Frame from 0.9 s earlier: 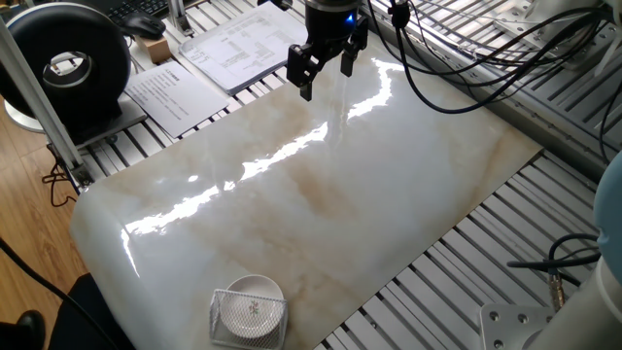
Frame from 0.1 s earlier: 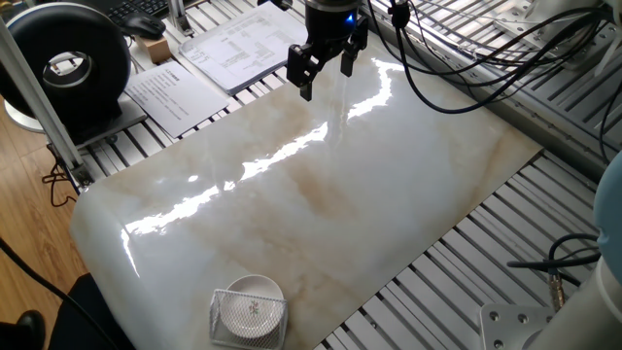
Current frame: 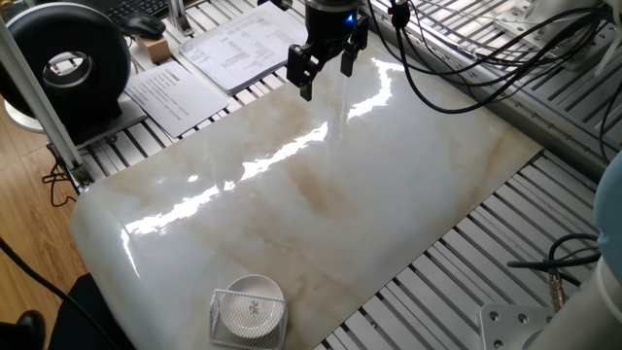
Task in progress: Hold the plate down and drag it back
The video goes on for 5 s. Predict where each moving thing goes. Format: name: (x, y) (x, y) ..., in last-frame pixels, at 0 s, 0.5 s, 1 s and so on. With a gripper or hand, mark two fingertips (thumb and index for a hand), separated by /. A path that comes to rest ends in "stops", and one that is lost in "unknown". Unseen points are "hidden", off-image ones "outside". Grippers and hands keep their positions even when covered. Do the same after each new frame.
gripper: (306, 98)/(343, 77) (306, 98)/(343, 77) (306, 98)/(343, 77) (322, 91)/(324, 90) (314, 106)/(319, 101) (303, 128)/(311, 122) (290, 159)/(302, 149) (286, 178)/(296, 167) (284, 201)/(294, 191) (283, 234)/(295, 224) (281, 259)/(292, 250)

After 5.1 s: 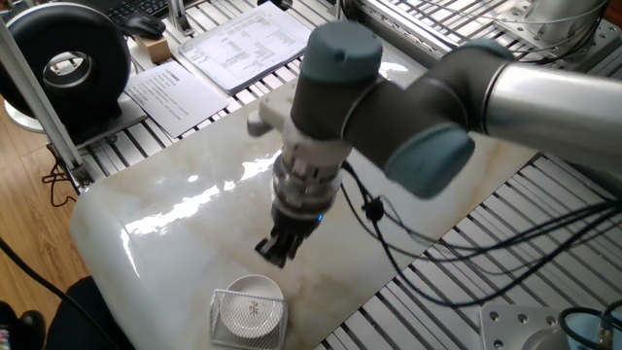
small white plate with floral print: (252, 306) (252, 306) (252, 306) (252, 306) (252, 306) (251, 308) (245, 306) (250, 298) (259, 288) (269, 275) (273, 270)
human hand: outside outside outside (317, 300)/(326, 297) (303, 282)/(312, 280) (287, 282)/(296, 280) (276, 284)/(287, 281) (272, 282)/(282, 278) (284, 280)/(292, 275) (299, 281)/(306, 276) (323, 286)/(331, 283)
gripper: (279, 263)/(290, 254) (268, 281)/(282, 268) (261, 289)/(277, 275) (258, 291)/(274, 278) (256, 289)/(270, 278) (258, 289)/(269, 279) (265, 282)/(265, 282) (271, 276)/(271, 275) (277, 269)/(277, 269) (287, 263)/(287, 263) (289, 259)/(289, 258)

